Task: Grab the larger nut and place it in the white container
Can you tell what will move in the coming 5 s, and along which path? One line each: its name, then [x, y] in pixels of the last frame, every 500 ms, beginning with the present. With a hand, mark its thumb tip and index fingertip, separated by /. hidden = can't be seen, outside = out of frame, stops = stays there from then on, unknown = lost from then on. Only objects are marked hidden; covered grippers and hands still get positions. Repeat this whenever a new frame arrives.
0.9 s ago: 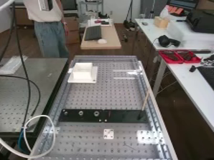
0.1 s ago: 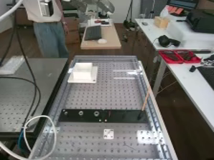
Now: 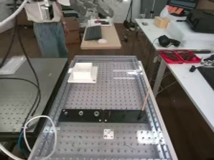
five-fingered robot hand: [90, 12]/[108, 1] [90, 29]/[110, 19] [83, 58]/[99, 49] [79, 79]/[91, 72] [76, 97]/[85, 93] [76, 107]/[84, 104] [77, 111]/[85, 107] [78, 112]/[84, 109] [79, 113]/[84, 111] [79, 114]/[84, 112] [79, 114]/[84, 112]
human hand in black glove on the left: outside outside [40, 10]/[47, 7] [41, 18]/[47, 16] [42, 26]/[47, 24] [43, 31]/[47, 29] [44, 34]/[48, 32] [44, 34]/[48, 33] stops
bare human hand on the right: [65, 33]/[67, 36] [65, 32]/[66, 36] outside outside [53, 33]/[56, 38] [50, 34]/[53, 39] stops

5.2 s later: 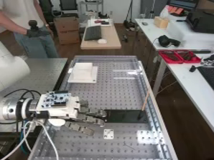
five-fingered robot hand: [79, 114]/[84, 112] [79, 114]/[84, 113] [80, 114]/[84, 112] [80, 99]/[85, 97] [78, 78]/[83, 75] [77, 66]/[82, 64] [79, 66]/[85, 62] [79, 62]/[89, 55] [78, 53]/[92, 43] [59, 43]/[78, 30] [35, 33]/[60, 16]
human hand in black glove on the left: [45, 35]/[48, 34] [45, 35]/[48, 34] [45, 34]/[48, 33] [46, 25]/[49, 24] [48, 20]/[51, 18] [50, 20]/[54, 18] [51, 21]/[56, 19] outside outside outside outside
bare human hand on the right: [50, 34]/[53, 39] [50, 34]/[53, 39] [50, 34]/[53, 39] [51, 35]/[54, 39] [50, 35]/[53, 39] [50, 35]/[53, 39] outside outside [80, 32]/[87, 30] [82, 33]/[90, 31] [84, 34]/[93, 32]

